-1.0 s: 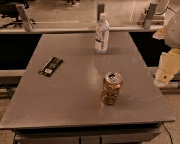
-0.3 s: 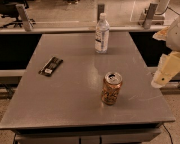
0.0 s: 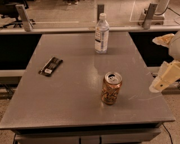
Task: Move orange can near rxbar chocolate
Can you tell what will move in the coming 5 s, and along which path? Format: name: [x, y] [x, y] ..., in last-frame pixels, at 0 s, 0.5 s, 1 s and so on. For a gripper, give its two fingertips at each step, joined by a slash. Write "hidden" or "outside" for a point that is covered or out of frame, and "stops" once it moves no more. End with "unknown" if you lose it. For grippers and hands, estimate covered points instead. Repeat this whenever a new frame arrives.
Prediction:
orange soda can: [112, 88] [112, 88] [112, 88] [112, 88] [112, 88] [112, 88] [112, 88] [111, 88] [109, 86] [98, 81] [85, 75]
robot gripper: [153, 40]/[151, 89] [141, 44]/[144, 94] [125, 46]/[134, 98] [117, 48]/[126, 99] [109, 51]/[119, 100] [105, 55]/[118, 102] [102, 59]/[116, 102] [100, 65]/[112, 98] [100, 73]/[105, 91] [89, 69]/[93, 85] [77, 63]/[80, 79]

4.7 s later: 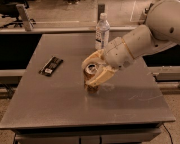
orange soda can: [92, 78] [82, 73] [74, 71] [65, 70] [62, 66] [61, 63] [62, 63] [62, 62] stops
robot gripper: [83, 66]/[87, 83] [74, 61]/[77, 78] [66, 58]/[67, 75] [58, 57]/[58, 72] [55, 53]/[54, 67] [54, 50]/[54, 63] [56, 50]/[55, 62] [55, 47]/[53, 65] [54, 44]/[52, 67] [55, 38]/[53, 67] [62, 27]/[57, 63]

